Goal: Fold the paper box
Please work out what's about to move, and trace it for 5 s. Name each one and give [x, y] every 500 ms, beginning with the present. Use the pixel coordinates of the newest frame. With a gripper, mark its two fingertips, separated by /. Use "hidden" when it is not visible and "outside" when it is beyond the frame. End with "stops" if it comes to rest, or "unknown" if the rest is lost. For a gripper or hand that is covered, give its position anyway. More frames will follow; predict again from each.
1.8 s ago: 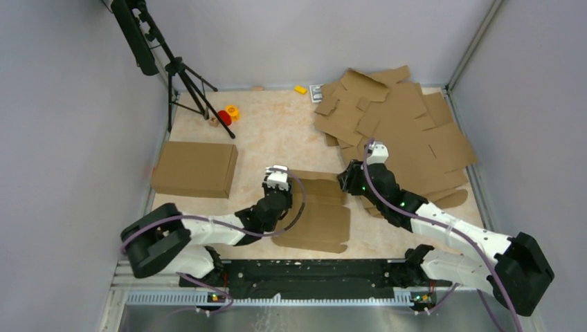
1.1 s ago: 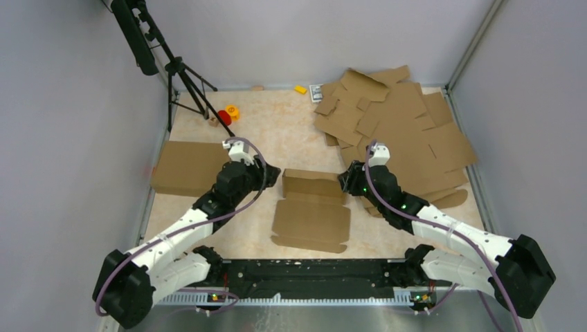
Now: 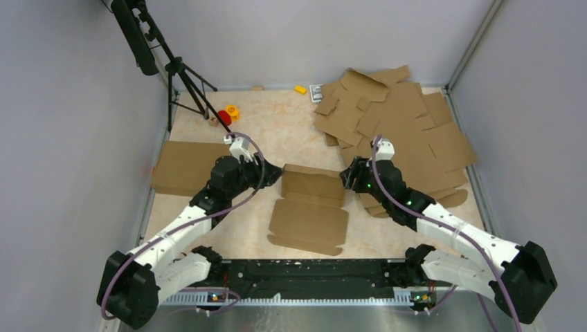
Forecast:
brown cardboard folding box: [310, 208] [310, 209] [311, 209] [310, 209] [310, 212] [311, 215] [305, 207] [301, 196] [293, 194] stops
robot's left gripper: [275, 170]/[283, 169] [282, 168]/[287, 167] [285, 169]/[288, 168] [264, 178]/[276, 177] [269, 225]/[276, 222] [275, 228]/[282, 225] [273, 209]/[282, 205] [252, 177]/[262, 171] [245, 195]/[257, 185] [264, 188]/[273, 178] [283, 173]/[294, 166]
robot's right gripper: [342, 173]/[355, 173] [345, 173]/[350, 174] [346, 174]/[350, 175] [342, 176]/[362, 172] [305, 177]/[319, 161] [315, 174]/[319, 169] [332, 172]/[332, 171] [329, 180]/[330, 180] [324, 186]/[325, 186] [320, 194]/[324, 194] [310, 209]/[318, 208]

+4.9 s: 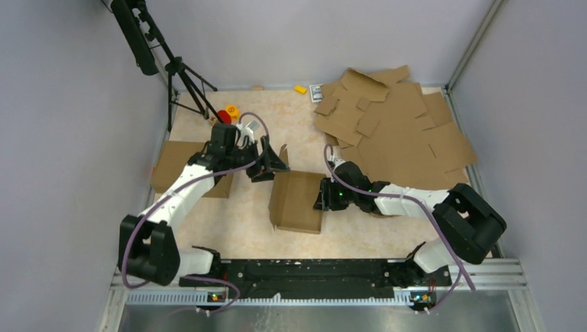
brown cardboard folding box: [295, 197] [292, 199] [293, 199] [294, 199] [294, 199] [293, 203] [288, 196] [283, 189] [280, 184] [281, 183] [285, 183]
robot's left gripper: [278, 176]/[289, 169] [289, 165]/[300, 161] [285, 166]/[296, 162] [284, 168]/[294, 165] [283, 169]/[293, 166] [284, 169]/[294, 166] [267, 159]/[283, 156] [230, 158]/[252, 157] [235, 157]/[256, 157] [250, 157]/[258, 156] [247, 159]/[261, 157]
robot's right gripper: [314, 207]/[322, 206] [308, 207]/[319, 205] [309, 183]/[323, 168] [303, 160]/[310, 142] [291, 162]/[293, 147] [295, 160]/[295, 160] [307, 164]/[307, 163] [313, 163]/[313, 163] [313, 165]/[313, 165] [312, 159]/[312, 159] [313, 156]/[313, 156]

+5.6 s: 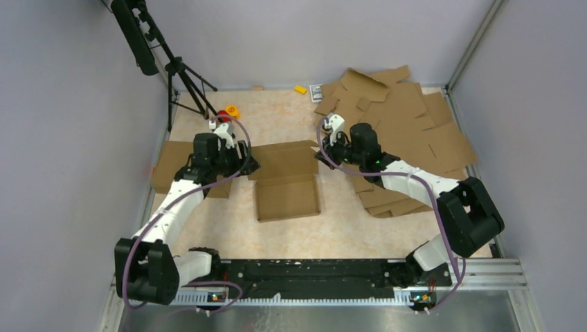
brown cardboard folding box: [285, 181] [284, 179] [284, 179] [284, 180] [286, 175] [285, 176] [286, 177] [287, 176] [288, 171] [293, 177] [297, 184]
robot's left gripper: [244, 167]/[258, 165] [249, 166]/[257, 165] [240, 164]/[257, 162] [251, 162]/[259, 161] [253, 159]/[259, 159] [251, 159]/[260, 158] [249, 161]/[254, 161] [250, 163]/[250, 163] [254, 152]/[254, 152] [264, 157]/[264, 157] [267, 166]/[267, 166]
robot's right gripper: [314, 155]/[314, 155] [315, 155]/[315, 155] [314, 155]/[314, 155] [314, 157]/[314, 157] [313, 149]/[313, 149] [311, 149]/[311, 149] [312, 149]/[312, 149] [311, 149]/[311, 149] [311, 139]/[311, 139] [321, 148]/[321, 147] [325, 163]/[326, 163]

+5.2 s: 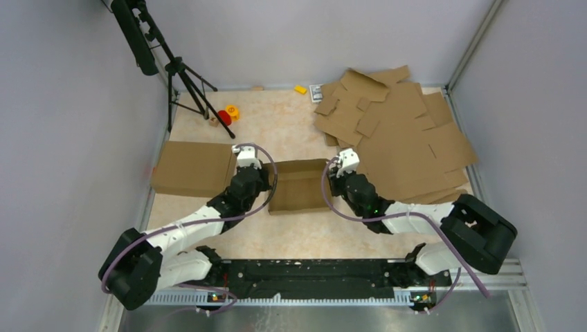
brown cardboard folding box: [299, 186] [303, 190] [308, 193] [309, 195] [308, 195] [308, 193] [309, 191] [312, 189] [315, 190] [317, 191] [320, 193]
robot's left gripper: [268, 170]/[268, 170] [270, 175]/[270, 175] [275, 176]/[275, 176] [279, 177]/[279, 177] [279, 176]/[279, 176] [281, 172]/[281, 172] [280, 172]/[281, 172] [283, 173]/[283, 173] [285, 190]/[292, 191] [283, 202]/[300, 207] [275, 184]/[288, 181]
robot's right gripper: [327, 172]/[329, 172] [324, 184]/[343, 175] [326, 146]/[347, 143] [338, 165]/[359, 175] [327, 170]/[341, 181] [327, 171]/[339, 182] [326, 165]/[337, 176] [329, 168]/[339, 178] [334, 180]/[343, 187] [337, 176]/[344, 182] [339, 178]/[347, 183]

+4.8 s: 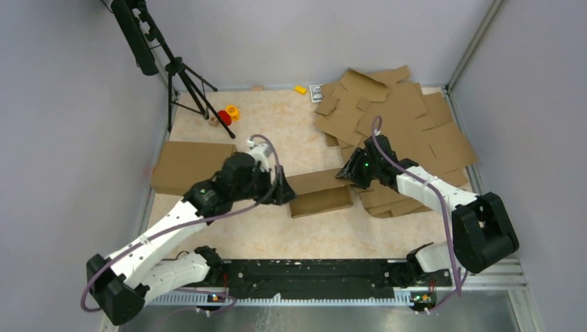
robot's left gripper: [280, 193]/[296, 195] [286, 194]/[294, 190] [288, 204]/[295, 202] [288, 210]/[292, 209] [291, 210]/[293, 210] [277, 200]/[287, 199] [278, 192]/[287, 190] [286, 189]/[287, 188] [284, 182]/[290, 181] [280, 198]/[288, 197] [285, 205]/[289, 204]
robot's right gripper: [337, 176]/[345, 181] [339, 179]/[351, 185] [342, 184]/[359, 188] [345, 197]/[351, 198] [344, 193]/[346, 194] [342, 193]/[350, 194] [334, 179]/[345, 180] [338, 178]/[340, 178] [334, 175]/[341, 175] [338, 194]/[347, 194] [339, 199]/[345, 199]

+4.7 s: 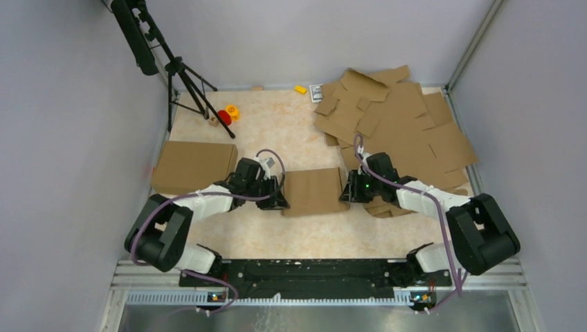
brown cardboard folding box: [315, 192] [315, 192] [315, 193] [315, 193] [305, 185] [302, 182] [303, 179] [305, 175] [307, 166] stops
robot's left gripper: [285, 207]/[289, 206] [282, 203]/[288, 203] [288, 225]/[295, 226] [295, 235]/[297, 235] [294, 227]/[296, 227] [283, 212]/[285, 212] [286, 213]/[288, 212] [297, 194]/[299, 194] [307, 174]/[309, 174] [308, 177]/[310, 178] [303, 184]/[306, 185]
robot's right gripper: [340, 199]/[345, 200] [338, 197]/[351, 196] [320, 168]/[335, 163] [315, 171]/[321, 168] [311, 166]/[313, 165] [312, 164]/[312, 164] [315, 164]/[315, 164] [315, 164]/[315, 164] [319, 168]/[322, 168] [317, 176]/[320, 176] [319, 180]/[323, 180]

